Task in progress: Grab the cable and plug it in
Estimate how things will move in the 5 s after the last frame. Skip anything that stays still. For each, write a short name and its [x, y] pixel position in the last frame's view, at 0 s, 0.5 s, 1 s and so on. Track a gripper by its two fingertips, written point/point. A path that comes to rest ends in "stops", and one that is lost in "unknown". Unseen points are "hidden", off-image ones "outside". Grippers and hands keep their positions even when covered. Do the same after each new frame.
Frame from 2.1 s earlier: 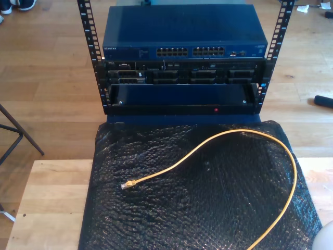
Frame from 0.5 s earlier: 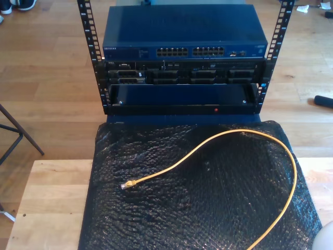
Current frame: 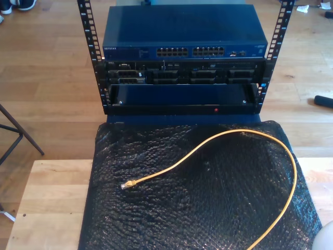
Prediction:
left gripper: outside outside outside outside outside [25, 241]/[17, 249] [27, 228]/[21, 249] [30, 215]/[25, 249] [32, 211]/[28, 249] stops
right gripper: outside outside outside outside outside outside outside outside outside [229, 89]/[236, 121] [167, 131]/[176, 160]

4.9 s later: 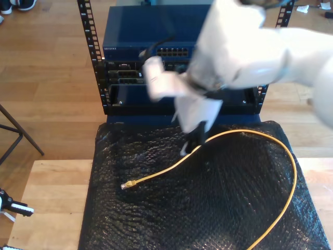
yellow ethernet cable: [264, 135] [264, 135] [264, 135] [264, 135] [264, 135] [264, 135] [264, 135] [264, 135] [273, 138] [287, 143] [302, 148]
left gripper: [33, 211]/[28, 249] [34, 212]/[29, 249] [34, 212]/[29, 249] [34, 213]/[29, 249] [34, 213]/[29, 249] [34, 213]/[29, 249] [34, 213]/[29, 249] [34, 213]/[29, 249] [36, 213]/[31, 249] [40, 214]/[34, 249] [43, 214]/[37, 249]
right gripper: [173, 123]/[183, 153] [147, 158]/[152, 182] [140, 174]/[147, 194] [137, 177]/[142, 193] [137, 178]/[140, 192] [137, 180]/[140, 192] [137, 181]/[139, 190] [136, 181]/[137, 187] [145, 175]/[147, 180] [161, 164]/[164, 170] [178, 153]/[181, 160]

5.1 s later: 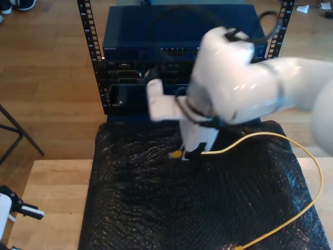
yellow ethernet cable: [304, 149] [318, 169] [314, 171] [307, 169] [303, 167] [299, 166] [298, 165] [296, 164] [289, 162] [281, 166] [273, 167]
left gripper: [44, 215]/[38, 249] [97, 171]/[91, 207] [155, 134]/[151, 171] [184, 130]/[181, 165] [189, 129]/[187, 158] [194, 130]/[191, 153] [194, 132]/[192, 150] [194, 134]/[192, 146] [181, 130]/[180, 139] [173, 124]/[171, 131] [166, 115]/[163, 120]
right gripper: [181, 151]/[185, 158] [212, 149]/[216, 158] [220, 147]/[223, 158] [212, 144]/[215, 155] [208, 143]/[211, 153] [204, 141]/[207, 152] [202, 141]/[205, 151] [200, 138]/[202, 149] [204, 120]/[212, 153] [208, 106]/[219, 148] [205, 85]/[212, 134]

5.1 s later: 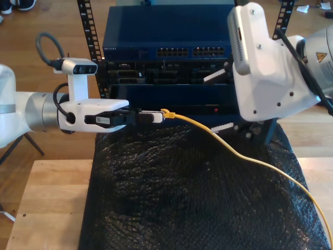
yellow ethernet cable: [272, 167] [264, 166] [258, 166] [256, 168] [255, 170] [252, 172] [251, 171] [253, 167] [254, 166] [266, 171] [297, 179]
left gripper: [164, 113]/[162, 118] [160, 108]/[155, 110] [157, 106]/[151, 106] [157, 107]/[150, 107] [156, 108]/[150, 107] [155, 109]/[148, 107] [153, 110]/[147, 108] [155, 110]/[143, 107] [155, 107]/[132, 101] [146, 98]/[121, 93] [127, 91]/[115, 92]
right gripper: [204, 80]/[211, 131] [183, 81]/[191, 135] [167, 81]/[175, 134] [158, 81]/[163, 124] [153, 89]/[154, 115] [151, 93]/[152, 117] [151, 97]/[152, 117] [152, 102]/[153, 116] [152, 106]/[153, 118] [169, 115]/[170, 127] [211, 133]/[213, 143]

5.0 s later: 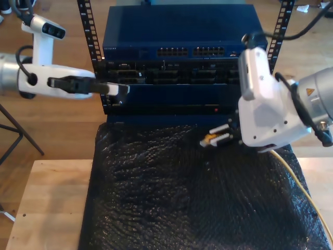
yellow ethernet cable: [296, 180] [313, 173] [322, 158] [322, 160] [321, 162] [320, 165] [319, 168] [318, 171] [314, 179] [304, 175] [302, 170]
left gripper: [129, 90]/[117, 89] [101, 113]/[92, 129] [57, 142]/[43, 169] [5, 218]/[3, 245] outside outside outside outside outside outside outside
right gripper: [210, 132]/[212, 143] [235, 137]/[237, 146] [255, 123]/[257, 132] [259, 127]/[261, 135] [259, 129]/[260, 137] [256, 120]/[257, 128] [252, 111]/[254, 119] [249, 102]/[250, 109] [236, 93]/[238, 100] [218, 77]/[220, 85] [217, 64]/[219, 72]

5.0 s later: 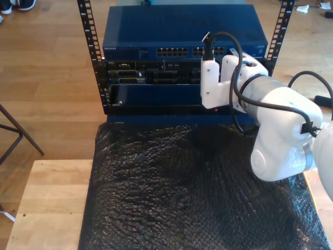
yellow ethernet cable: [302, 170] [301, 168] [301, 166] [301, 165] [303, 167] [301, 167] [296, 164] [291, 162] [289, 164] [287, 163] [286, 162]
right gripper: [217, 64]/[219, 71] [218, 56]/[220, 63] [216, 53]/[217, 60] [218, 49]/[219, 57] [227, 52]/[228, 59] [228, 53]/[229, 60] [224, 49]/[224, 56] [221, 48]/[221, 55] [223, 55]/[223, 62] [224, 53]/[223, 60] [224, 52]/[224, 59]

